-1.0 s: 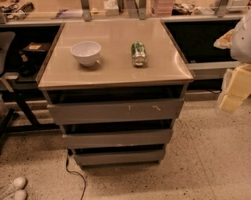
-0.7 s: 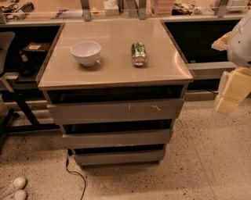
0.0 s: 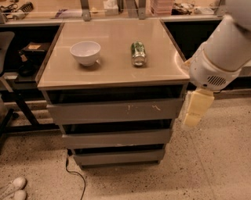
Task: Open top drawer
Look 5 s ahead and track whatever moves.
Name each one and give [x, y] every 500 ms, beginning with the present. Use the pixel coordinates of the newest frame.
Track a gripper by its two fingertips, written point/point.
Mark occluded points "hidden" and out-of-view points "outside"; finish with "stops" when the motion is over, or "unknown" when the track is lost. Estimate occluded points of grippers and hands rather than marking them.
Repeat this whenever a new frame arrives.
robot gripper with yellow fingers: [187, 128]/[182, 67] [173, 138]/[169, 82] [168, 142]/[165, 87] [162, 143]/[160, 90] [149, 144]/[151, 95] [145, 142]/[147, 96] [144, 137]/[146, 95] [146, 135]/[148, 94] [152, 138]/[154, 95] [156, 142]/[158, 97] [153, 138]/[155, 94]

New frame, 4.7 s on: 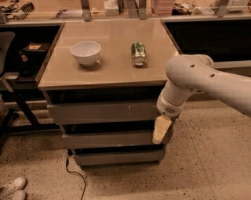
gray top drawer: [116, 104] [116, 104] [116, 104] [116, 104] [116, 106] [116, 110] [116, 117] [116, 117] [116, 121] [116, 125] [116, 125]
robot gripper with yellow fingers: [156, 142]/[158, 97] [151, 137]/[154, 93] [147, 135]/[150, 94] [146, 136]/[148, 97] [148, 139]/[150, 100] [155, 146]/[156, 105] [165, 155]/[163, 113] [165, 158]/[162, 116] [176, 169]/[171, 124] [186, 178]/[180, 132] [186, 178]/[179, 132]

